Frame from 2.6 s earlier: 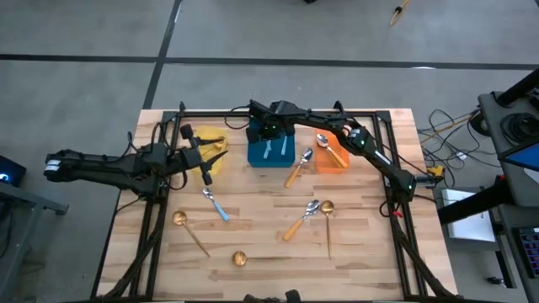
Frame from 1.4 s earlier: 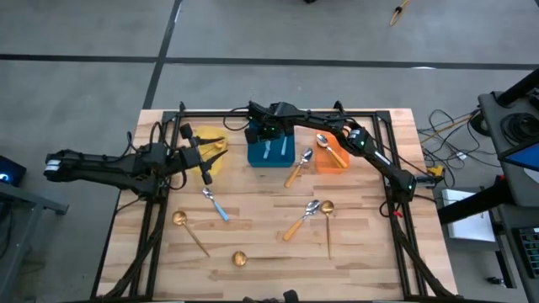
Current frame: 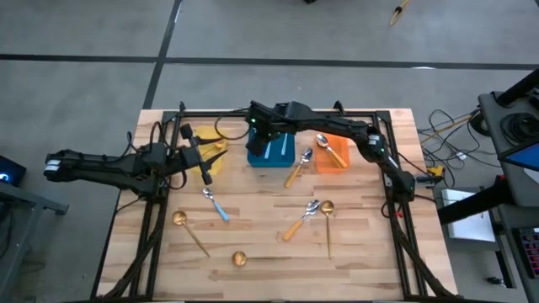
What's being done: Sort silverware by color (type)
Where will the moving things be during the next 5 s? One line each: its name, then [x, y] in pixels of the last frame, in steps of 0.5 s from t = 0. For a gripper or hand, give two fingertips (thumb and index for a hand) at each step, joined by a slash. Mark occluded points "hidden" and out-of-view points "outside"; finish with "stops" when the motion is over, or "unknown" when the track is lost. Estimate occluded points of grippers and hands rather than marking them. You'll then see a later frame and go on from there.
robot's left gripper: [224, 139]/[228, 149] [225, 148]/[229, 157] [231, 157]/[234, 164] [240, 195]/[242, 198] [222, 244]/[227, 244] [212, 259]/[219, 260] [202, 244]/[211, 244] [190, 231]/[198, 231] [183, 225]/[191, 225] [183, 228]/[192, 228] [188, 230]/[191, 230]
robot's right gripper: [261, 136]/[264, 132] [269, 149]/[270, 146] [280, 156]/[281, 153] [284, 147]/[285, 143] [288, 138]/[289, 135] [288, 131]/[289, 127] [288, 129]/[289, 125] stops

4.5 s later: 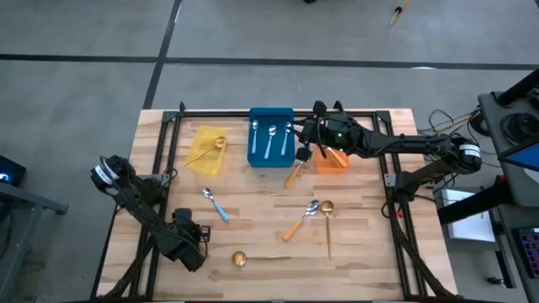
gold spoon: [191, 234] [192, 236] [195, 241] [197, 237] [208, 211] [207, 169] [201, 151] [195, 141] [197, 143] [199, 145] [201, 147]
hand on the left: outside outside outside outside outside [17, 146]/[19, 136] [120, 28]/[123, 21] outside outside outside outside
hand on the right: outside outside outside outside outside [46, 155]/[57, 151] [129, 29]/[136, 27] [246, 3]/[252, 7] outside outside outside
robot's left gripper: [183, 228]/[192, 228] [188, 230]/[191, 230] [190, 239]/[190, 239] [201, 233]/[201, 233] [214, 206]/[214, 206] [216, 166]/[216, 166] [208, 145]/[208, 145] [203, 134]/[203, 134] [204, 140]/[204, 140] [207, 144]/[207, 144] [207, 145]/[207, 145]

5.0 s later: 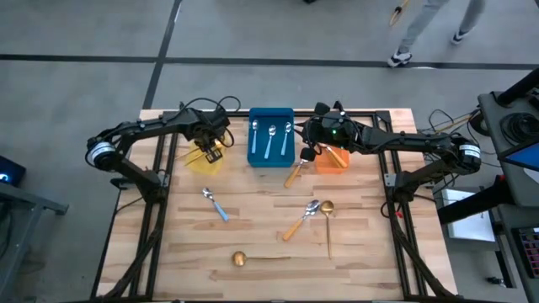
robot's left gripper: [207, 145]/[207, 145] [207, 143]/[207, 143] [208, 145]/[208, 145] [208, 151]/[208, 151] [208, 150]/[209, 152] [206, 143]/[209, 148] [227, 146]/[230, 151] [234, 150]/[236, 156] [238, 149]/[239, 155] [239, 148]/[241, 154] [245, 159]/[246, 165]
robot's right gripper: [293, 129]/[295, 125] [294, 129]/[295, 126] [294, 130]/[295, 126] [294, 130]/[295, 126] [294, 130]/[295, 126] [294, 130]/[295, 126] [294, 130]/[296, 127] [292, 150]/[293, 147] [295, 166]/[297, 165] [301, 198]/[304, 197] [328, 214]/[330, 213]

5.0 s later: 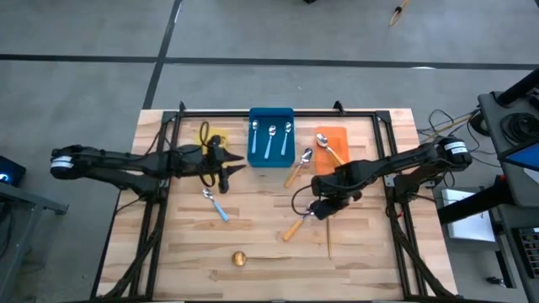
silver spoon with wooden handle: [302, 220] [302, 220] [302, 220] [302, 220] [302, 220] [301, 221] [301, 222] [296, 217] [277, 200] [256, 176] [248, 164]
robot's left gripper: [245, 159]/[246, 165] [259, 180]/[260, 186] [272, 197]/[274, 202] [288, 207]/[289, 213] [295, 214]/[296, 219] [299, 216]/[302, 226] [299, 215]/[303, 226] [296, 214]/[296, 215] [281, 198]/[281, 200] [251, 172]/[252, 174] [246, 164]/[248, 166]
robot's right gripper: [328, 214]/[330, 213] [329, 208]/[330, 205] [326, 207]/[327, 203] [323, 206]/[324, 203] [320, 199]/[321, 196] [318, 200]/[319, 196] [318, 200]/[319, 196] [317, 200]/[318, 196] [312, 196]/[314, 193] [286, 186]/[288, 183] [264, 174]/[266, 171]

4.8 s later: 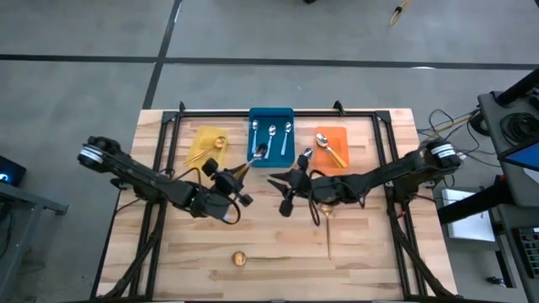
silver spoon with wooden handle: [248, 164] [248, 164] [248, 163] [249, 164] [251, 167] [256, 174] [261, 176] [278, 182] [289, 188] [275, 195] [261, 199]
robot's left gripper: [246, 165]/[248, 166] [246, 164]/[248, 166] [245, 163]/[246, 165] [247, 166]/[249, 167] [251, 168]/[252, 170] [260, 171]/[262, 172] [260, 170]/[262, 173] [261, 175]/[265, 180] [272, 203]/[272, 209] [274, 201]/[275, 212] [276, 203]/[276, 206]
robot's right gripper: [268, 179]/[269, 175] [264, 171]/[266, 168] [263, 168]/[266, 164] [261, 164]/[267, 159] [261, 158]/[266, 153] [262, 158]/[266, 153] [263, 156]/[263, 156] [273, 169]/[273, 169] [279, 192]/[279, 192] [265, 197]/[265, 197] [260, 198]/[260, 198]

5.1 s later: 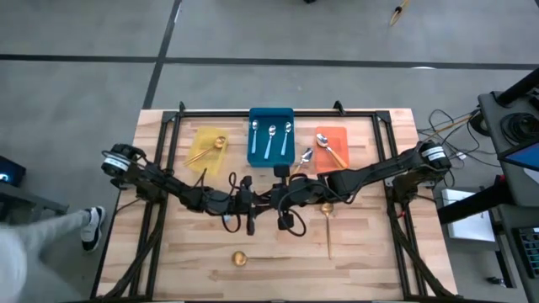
silver spoon with wooden handle: [260, 199] [259, 196] [253, 174] [249, 161] [247, 153] [249, 154] [249, 153] [264, 148] [310, 135] [305, 138] hidden
robot's left gripper: [276, 202]/[276, 203] [275, 198]/[276, 199] [269, 171]/[269, 172] [261, 150]/[262, 151] [259, 145]/[260, 146] [261, 147]/[261, 148] [261, 146]/[261, 148] [260, 143]/[262, 150] [256, 142]/[260, 150] [262, 155]/[263, 165] [268, 162]/[266, 173]
robot's right gripper: [260, 198]/[260, 197] [258, 198]/[258, 192] [249, 165]/[252, 151] [256, 150]/[264, 136] [262, 156]/[274, 148] [251, 145]/[261, 136] [254, 142]/[255, 141] [259, 138]/[259, 137] [310, 137]/[310, 137] [303, 138]/[303, 138] [280, 179]/[280, 179]

